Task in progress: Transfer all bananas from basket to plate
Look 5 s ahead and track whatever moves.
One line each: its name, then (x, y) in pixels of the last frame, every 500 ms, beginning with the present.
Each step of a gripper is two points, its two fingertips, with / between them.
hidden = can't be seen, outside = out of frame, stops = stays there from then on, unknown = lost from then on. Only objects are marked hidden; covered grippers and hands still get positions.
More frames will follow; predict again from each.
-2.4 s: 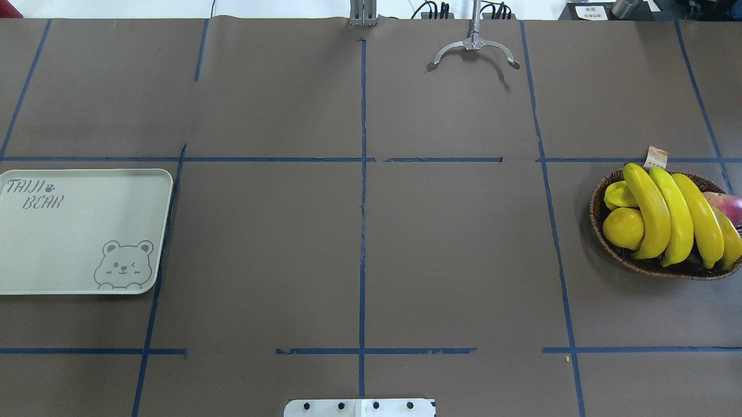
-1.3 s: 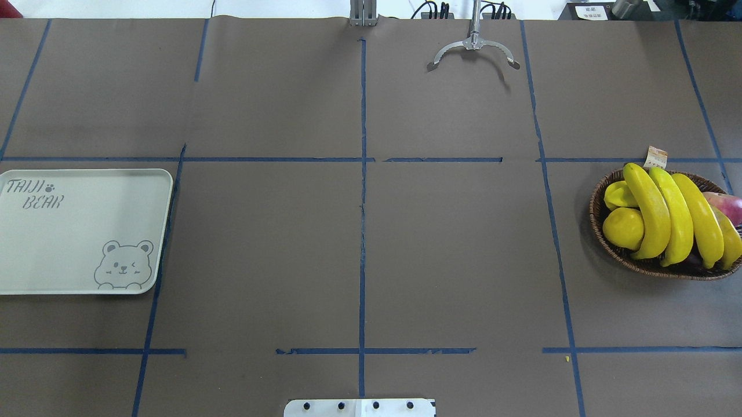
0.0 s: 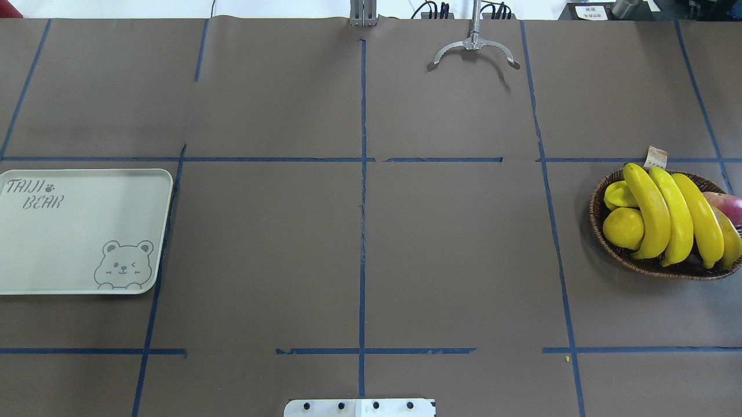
yellow banana: (703, 219) (703, 219) (703, 219) (703, 219) (703, 219) (703, 219) (703, 218) (704, 218) (711, 209) (727, 187) (689, 148)
robot's right gripper: outside outside (718, 188)/outside (696, 219)/(737, 215) (689, 228)/(726, 223) (691, 230)/(723, 225) (693, 231)/(721, 227) (696, 229)/(716, 227) (707, 222)/(726, 220) (729, 203)/outside (687, 158)/(702, 158)

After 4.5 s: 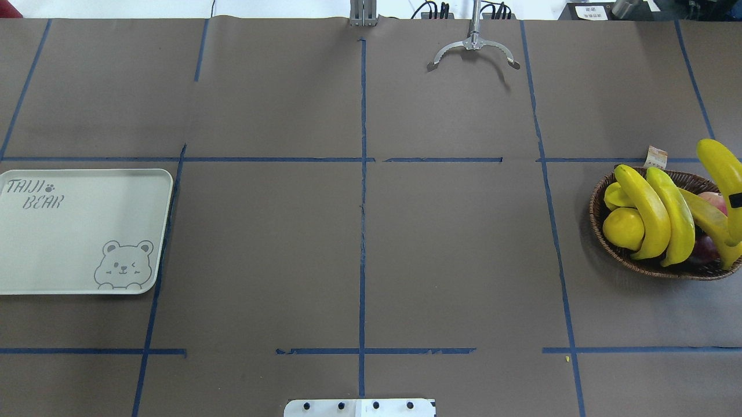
yellow banana: (728, 185) (681, 147) (537, 129) (424, 170) (359, 199) (339, 207) (338, 208) (337, 212) stops
robot's left gripper: outside outside outside (47, 90)/(82, 70) (146, 105)/(176, 71) (229, 121)/(256, 78) (285, 169)/(309, 126) (323, 203)/(348, 163) (335, 210)/(359, 171) (345, 201)/(357, 183) (343, 199)/(355, 181)
robot's right gripper: (729, 202)/outside (682, 156)/(696, 155) (528, 137)/(546, 139) (412, 180)/(432, 182) (342, 218)/(364, 219) (328, 226)/(350, 226) (326, 228)/(349, 228) (325, 232)/(347, 232) (323, 236)/(346, 236) (323, 236)/(345, 236) (315, 236)/(356, 236)

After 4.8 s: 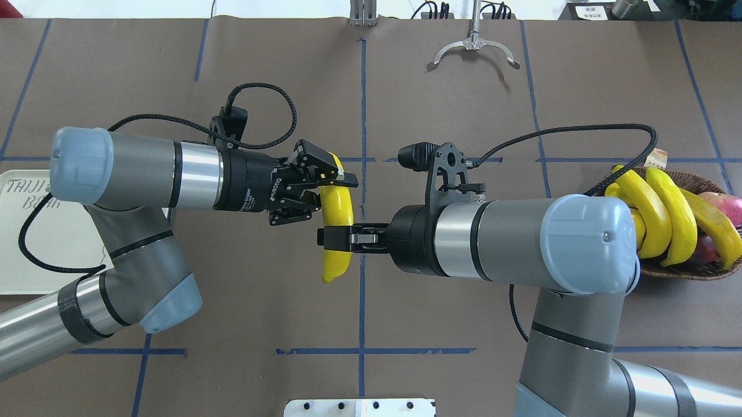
yellow banana: (336, 218) (326, 211) (244, 202) (151, 193) (51, 214) (23, 217) (22, 218) (29, 218) stops
robot's left gripper: (344, 201)/(356, 182) (335, 193)/(347, 175) (268, 162)/(281, 147) (161, 173)/(177, 165) (51, 201)/(71, 196) (26, 203)/(46, 200) (17, 205)/(45, 201) outside/(47, 192) outside/(4, 172) outside outside
robot's right gripper: (320, 236)/(349, 236) (313, 235)/(362, 236) (320, 229)/(369, 231) (347, 214)/(393, 218) (354, 210)/(400, 215) (355, 208)/(401, 212) (354, 207)/(400, 211) (355, 203)/(401, 208) (382, 185)/(428, 192) (463, 168)/(512, 170) (563, 172)/(612, 167)

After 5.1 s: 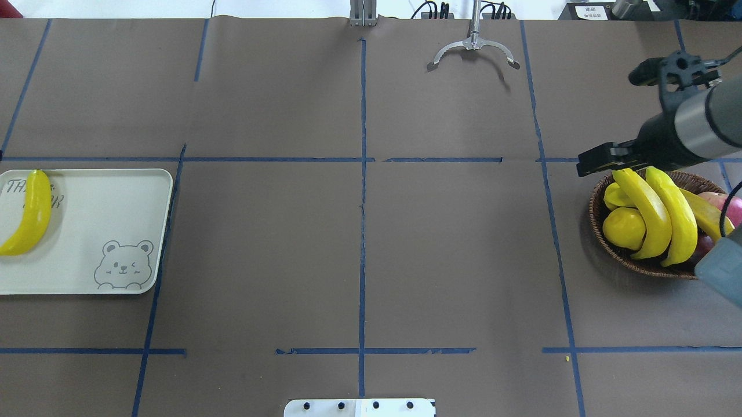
yellow banana: (676, 217) (676, 217) (676, 217) (676, 217) (676, 217) (676, 217) (676, 217) (678, 217) (678, 217) (683, 214) (688, 201)
robot's right gripper: (582, 171)/(631, 166) (648, 191)/(696, 183) (673, 222)/(719, 214) (682, 239)/(721, 230) (678, 238)/(712, 230) (670, 232)/(704, 225) (665, 228)/(698, 220) (669, 226)/(699, 220) (673, 226)/(696, 221) (674, 225)/(694, 221) (693, 212)/(709, 210)

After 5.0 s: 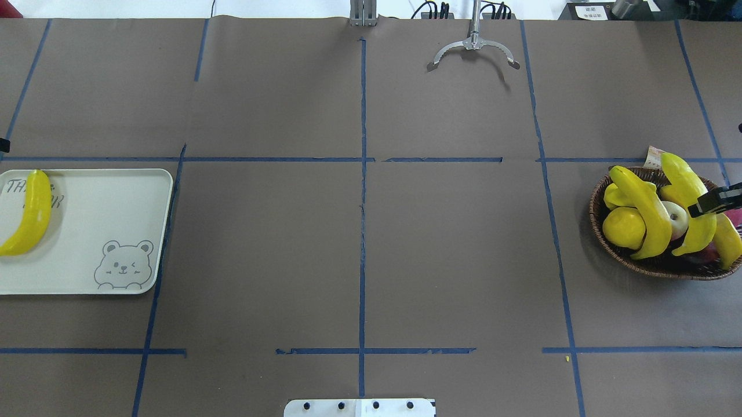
yellow banana: (693, 203) (643, 189) (593, 175) (529, 165) (430, 175) (386, 191) (372, 202) (362, 211) stops
robot's left gripper: outside/(6, 147) outside/(6, 149) outside/(25, 132) (95, 119)/(135, 101) (190, 129)/(223, 98) (286, 158)/(316, 122) (317, 173)/(348, 138) (331, 182)/(363, 148) (345, 203)/(377, 172) (352, 208)/(381, 182) (362, 203)/(376, 190)
robot's right gripper: (690, 214)/(706, 211) (710, 214)/(727, 213) (653, 191)/(669, 187) (524, 173)/(542, 173) (422, 187)/(442, 189) (375, 207)/(396, 209) (364, 220)/(386, 221) (353, 225)/(375, 226) stops

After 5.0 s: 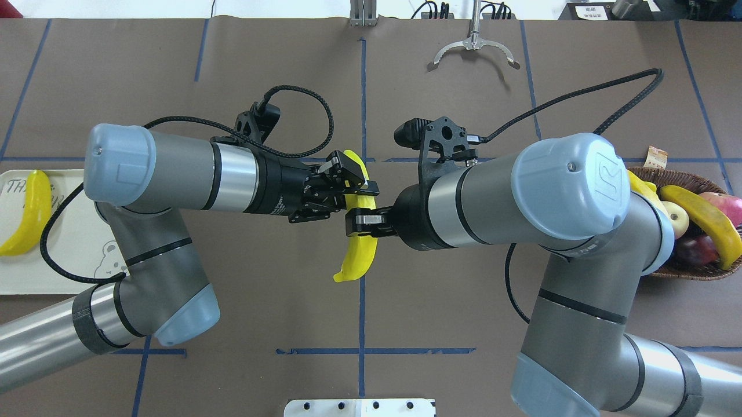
yellow banana: (361, 217) (353, 212) (278, 212) (192, 211) (107, 211) (72, 210) (54, 208) (44, 213) (43, 216) (49, 220) (51, 222)
robot's left gripper: (362, 203)/(376, 190) (359, 200)/(373, 187) (305, 179)/(319, 168) (207, 182)/(226, 175) (116, 196)/(136, 191) (62, 186)/(82, 183) (55, 188)/(74, 185) (48, 194)/(67, 189) (42, 202)/(61, 195) (33, 205)/(69, 191) (39, 201)/(84, 184)
robot's right gripper: (350, 230)/(372, 230) (338, 228)/(391, 229) (343, 224)/(396, 225) (360, 213)/(412, 216) (376, 211)/(427, 214) (422, 206)/(471, 208) (460, 205)/(507, 204) (465, 205)/(511, 204) (469, 207)/(516, 206) (476, 208)/(523, 207) (533, 194)/(580, 192)

